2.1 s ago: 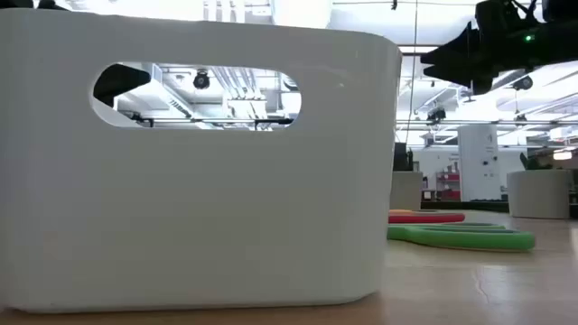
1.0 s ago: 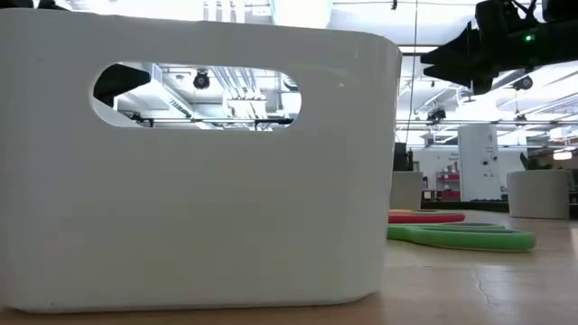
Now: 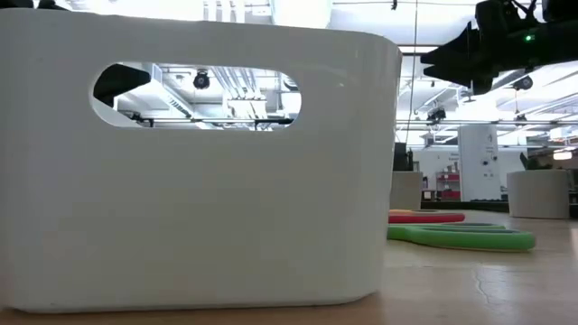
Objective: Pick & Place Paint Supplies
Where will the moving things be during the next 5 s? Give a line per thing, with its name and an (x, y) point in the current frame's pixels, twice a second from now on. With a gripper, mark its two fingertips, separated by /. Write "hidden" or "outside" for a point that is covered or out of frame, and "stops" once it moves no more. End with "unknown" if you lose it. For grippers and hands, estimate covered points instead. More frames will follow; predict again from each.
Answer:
robot's right gripper: (421, 61)/(424, 72) (421, 61)/(424, 72) (425, 39)/(421, 63) (428, 24)/(422, 51) outside/(429, 6) outside/(426, 6) (403, 56)/(409, 68) (398, 102)/(411, 104) (391, 115)/(404, 113) (381, 116)/(395, 114) (314, 76)/(321, 74)

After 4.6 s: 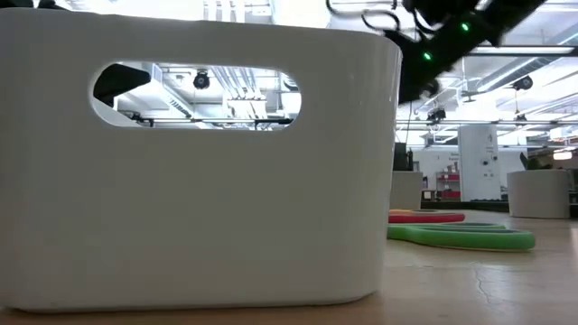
robot's right gripper: (363, 107)/(374, 107) (307, 80)/(314, 77) (288, 100)/(291, 101) (266, 126)/(271, 130) (265, 146)/(270, 149) (265, 152)/(270, 154) (270, 159)/(275, 161) stops

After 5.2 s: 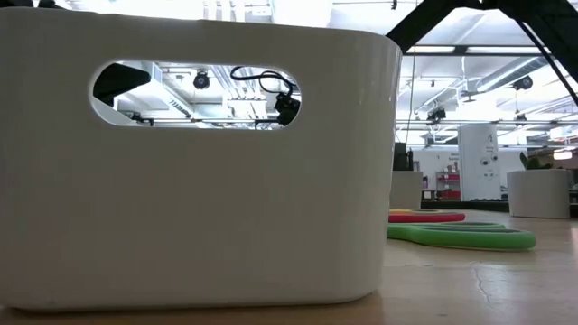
robot's right gripper: (270, 160)/(273, 161) (270, 161)/(273, 163) (271, 162)/(274, 163) (272, 153)/(275, 155) (295, 125)/(300, 126) (344, 117)/(350, 118) (387, 140)/(395, 141) (390, 164)/(397, 164) (385, 170)/(394, 170) (376, 158)/(389, 159) (329, 110)/(338, 114)

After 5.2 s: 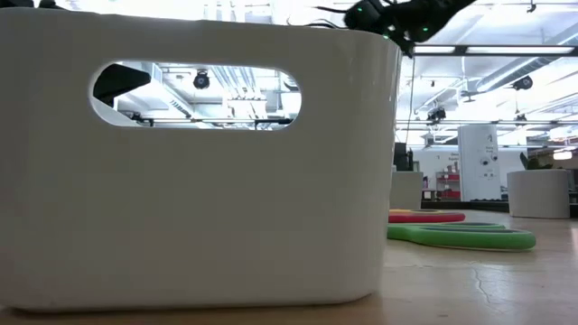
robot's right gripper: (310, 103)/(319, 107) (263, 109)/(273, 112) (254, 126)/(264, 129) (259, 132)/(270, 135) (258, 130)/(268, 133) (257, 132)/(267, 134) (255, 130)/(265, 132) (256, 131)/(266, 133) (256, 131)/(266, 133) (255, 130)/(269, 133) (257, 135)/(271, 138)

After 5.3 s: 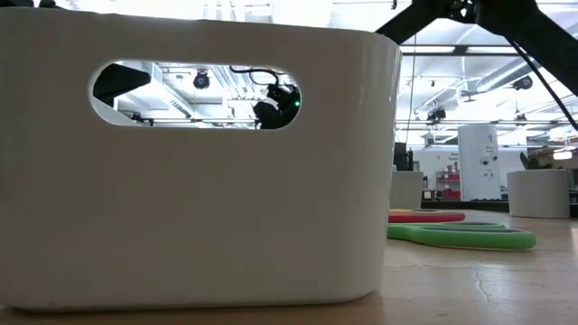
pink paint bottle: hidden hidden hidden hidden (291, 126) hidden hidden (396, 152) (398, 159) (400, 166) (401, 170)
robot's right gripper: (257, 140)/(271, 142) (260, 141)/(267, 142) (261, 141)/(266, 142) (263, 125)/(269, 126) (293, 89)/(298, 91) (348, 84)/(354, 86) (371, 107)/(378, 108) (385, 128)/(392, 129) (391, 141)/(400, 142) (391, 145)/(399, 146) (387, 145)/(401, 146)

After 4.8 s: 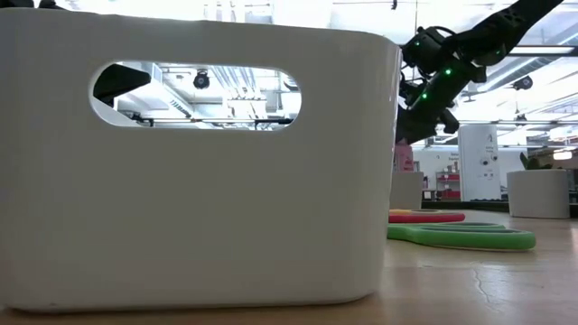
robot's right gripper: (390, 146)/(399, 147) (381, 138)/(397, 140) (355, 99)/(368, 106) (302, 96)/(314, 103) (249, 104)/(260, 111) (226, 109)/(237, 115) (227, 111)/(238, 117) (226, 115)/(237, 122) (230, 115)/(242, 122) (229, 119)/(242, 125) (229, 121)/(241, 126)

